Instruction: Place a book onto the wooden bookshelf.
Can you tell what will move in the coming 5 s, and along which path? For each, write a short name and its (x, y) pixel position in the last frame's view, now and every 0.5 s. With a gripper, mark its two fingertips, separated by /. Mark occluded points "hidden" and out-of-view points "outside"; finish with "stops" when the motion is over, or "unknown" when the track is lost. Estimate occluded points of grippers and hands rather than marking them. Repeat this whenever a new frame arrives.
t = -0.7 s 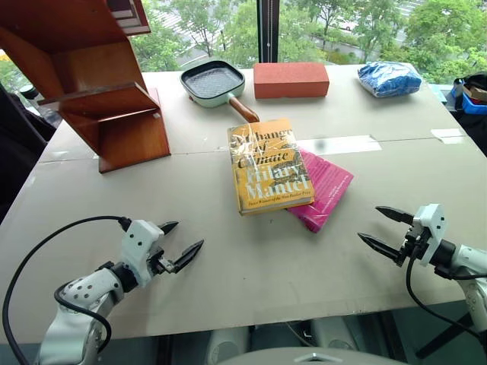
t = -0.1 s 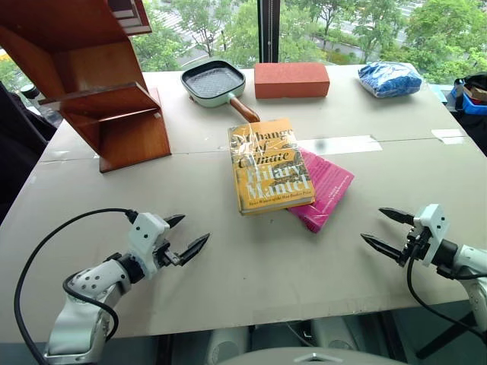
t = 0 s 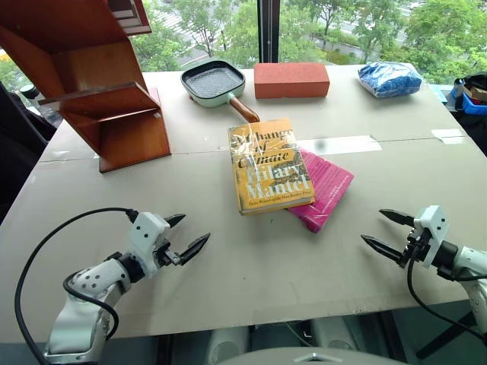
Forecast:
yellow hardcover book: (269, 165) (272, 165) (275, 165) (271, 153) (239, 90) (208, 27) (145, 42) (124, 58) (118, 66) (119, 68) (122, 68)
left gripper: (186, 214)/(211, 233) (216, 210)/(232, 213) (246, 205)/(254, 193) (259, 184)/(260, 173) (219, 114)/(216, 100) (180, 44)/(171, 28) (124, 53)/(119, 39) (104, 68)/(101, 54) (96, 76)/(94, 58) (103, 83)/(93, 50) (116, 90)/(95, 42)
right gripper: (361, 235)/(378, 210) (363, 229)/(380, 199) (366, 223)/(382, 189) (365, 212)/(382, 175) (357, 175)/(374, 140) (349, 138)/(366, 105) (329, 116)/(346, 82) (326, 120)/(347, 87) (326, 122)/(347, 90) (326, 124)/(346, 93) (326, 127)/(345, 99)

